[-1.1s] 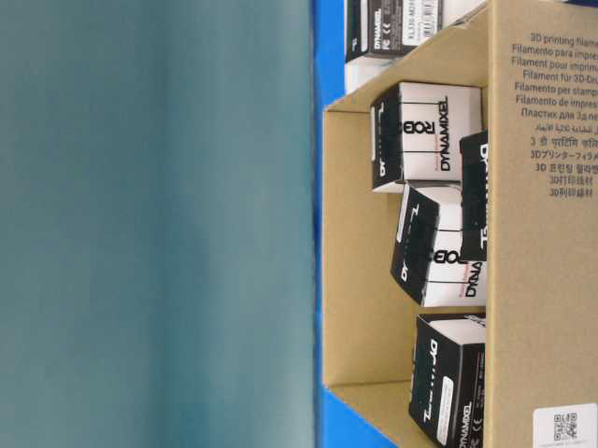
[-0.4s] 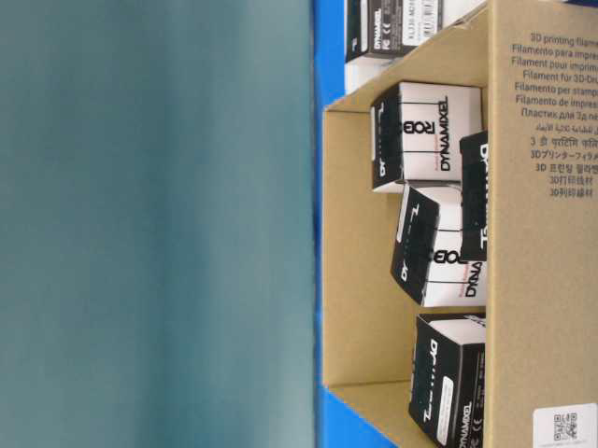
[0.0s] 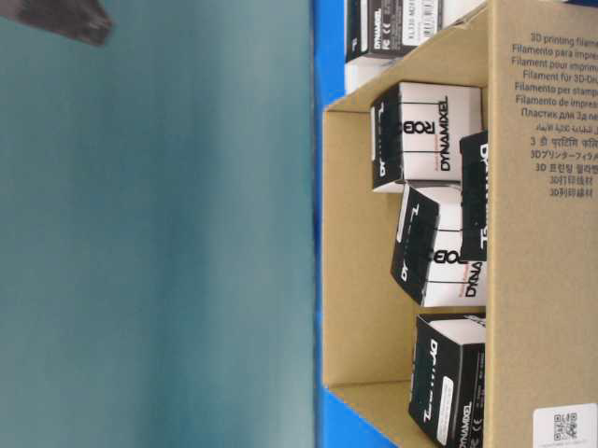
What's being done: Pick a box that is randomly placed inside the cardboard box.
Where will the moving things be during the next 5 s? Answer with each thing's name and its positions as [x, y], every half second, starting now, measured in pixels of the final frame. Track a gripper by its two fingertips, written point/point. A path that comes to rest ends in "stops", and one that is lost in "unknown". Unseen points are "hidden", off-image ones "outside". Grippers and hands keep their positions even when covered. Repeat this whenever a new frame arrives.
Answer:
black and white Dynamixel box: [442, 245] [442, 245] [442, 245] [442, 245] [442, 245] [442, 245] [363, 261] [280, 208] [192, 52] [331, 3] [429, 7]
black robot gripper: [105, 37]/[109, 26] [199, 163]/[201, 155] [306, 235]/[308, 228] [339, 250]/[341, 244] [404, 274]/[369, 241] [472, 269]/[431, 245] [374, 283]/[352, 248] [283, 224]/[273, 191] [203, 58]/[198, 45] outside [437, 0]/[416, 0]

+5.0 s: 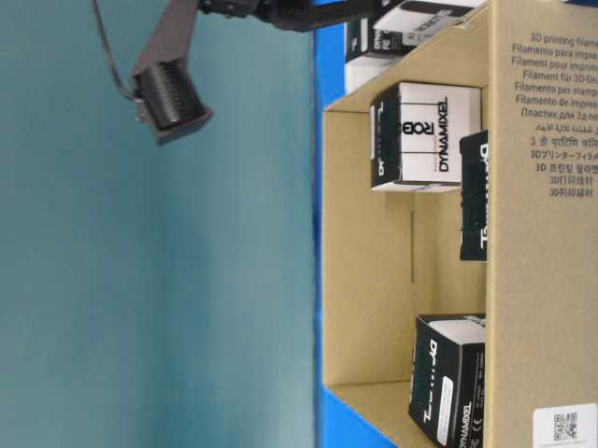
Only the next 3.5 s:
black robot gripper: [437, 0]/[416, 0] [442, 1]/[415, 15] [448, 3]/[413, 30] [254, 86]/[214, 99] [67, 165]/[22, 162] outside outside outside

